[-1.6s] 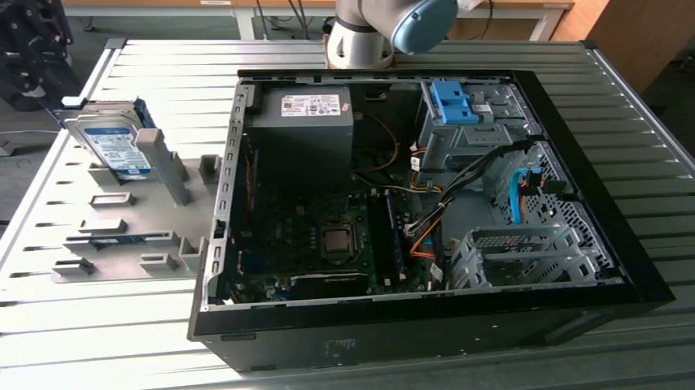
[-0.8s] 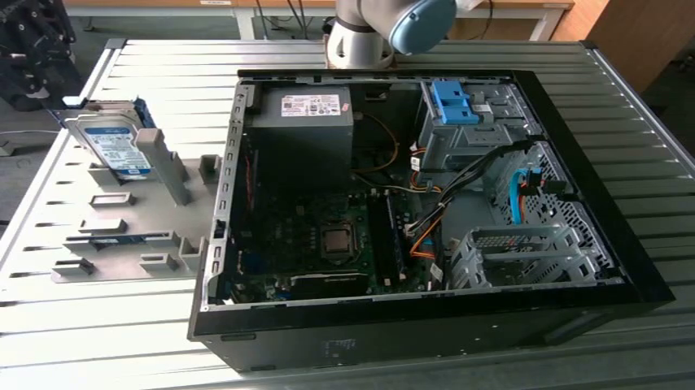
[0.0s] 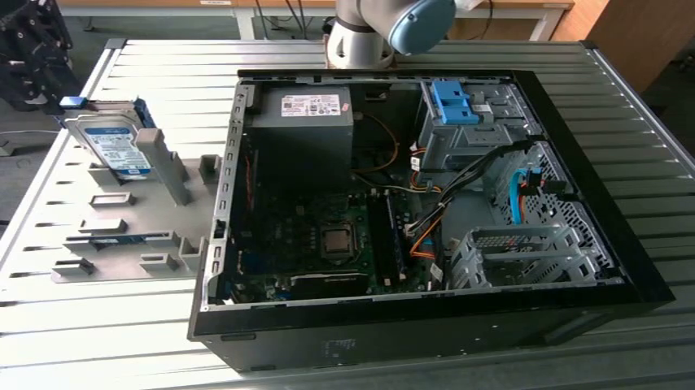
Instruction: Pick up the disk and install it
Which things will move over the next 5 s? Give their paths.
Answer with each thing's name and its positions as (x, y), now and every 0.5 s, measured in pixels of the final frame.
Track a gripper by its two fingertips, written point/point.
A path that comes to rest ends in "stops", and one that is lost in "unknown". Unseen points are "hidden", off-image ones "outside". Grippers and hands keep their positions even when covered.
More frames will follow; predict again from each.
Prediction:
black robot gripper: (59, 116)/(74, 93) (60, 118)/(76, 94) (62, 120)/(79, 94) (65, 121)/(81, 96) (68, 123)/(83, 97) (71, 124)/(84, 98) (73, 126)/(85, 100) (75, 127)/(85, 101) (77, 129)/(86, 103) stops

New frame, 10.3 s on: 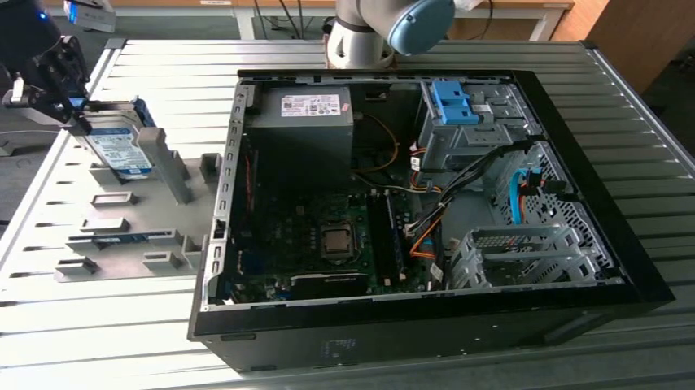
black robot gripper: (85, 133)/(87, 120) (85, 133)/(87, 120) (85, 133)/(87, 120) (84, 132)/(86, 119) (82, 131)/(84, 118) (80, 129)/(82, 116) (79, 127)/(81, 114) (77, 125)/(80, 112) stops

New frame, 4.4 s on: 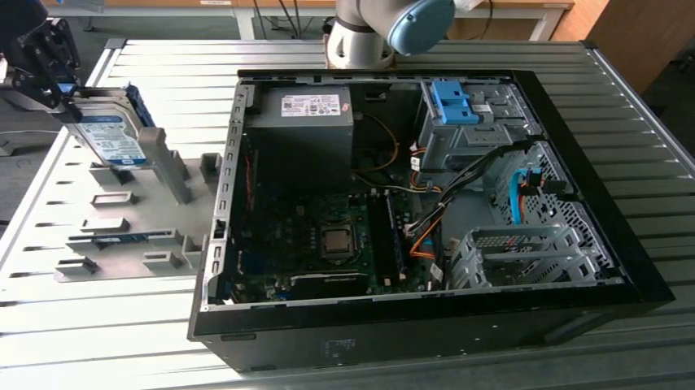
hard drive in blue caddy: (108, 130) (107, 129) (107, 129) (107, 128) (106, 127) (105, 125) (104, 123) (102, 119) (99, 115) (98, 112) (96, 109)
black robot gripper: (75, 121)/(78, 108) (75, 121)/(78, 108) (74, 120)/(78, 107) (74, 119)/(77, 106) (73, 119)/(76, 106) (72, 117)/(75, 104) (70, 114)/(73, 101) (67, 110)/(70, 97) (62, 105)/(65, 92) (60, 102)/(63, 89) (58, 99)/(61, 86)

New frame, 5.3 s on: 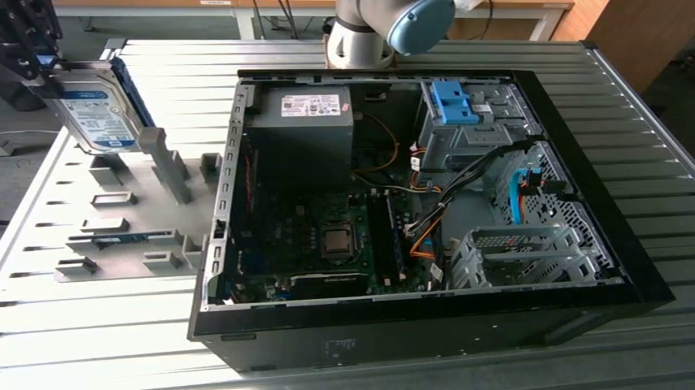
hard drive in blue caddy: (96, 107) (94, 105) (93, 103) (93, 101) (92, 100) (91, 97) (91, 96) stops
black robot gripper: (57, 97)/(60, 85) (54, 94)/(58, 81) (52, 91)/(55, 78) (51, 89)/(54, 76) (49, 88)/(52, 75) (48, 87)/(51, 74) (47, 85)/(50, 72) (46, 84)/(49, 71) stops

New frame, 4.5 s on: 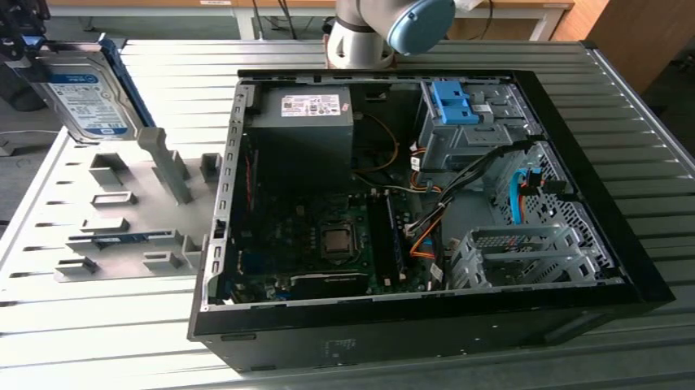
hard drive in blue caddy: (89, 93) (88, 92) (88, 91) (87, 90) (87, 89) (86, 87) (85, 84) (83, 81) (81, 78) stops
black robot gripper: (45, 81)/(48, 68) (44, 80)/(47, 67) (43, 79)/(46, 66) (42, 78)/(45, 65) (41, 77)/(45, 64) (40, 75)/(43, 62) (38, 72)/(41, 59) (35, 69)/(39, 56) (33, 66)/(36, 52) (30, 62)/(34, 49) (29, 61)/(33, 48)

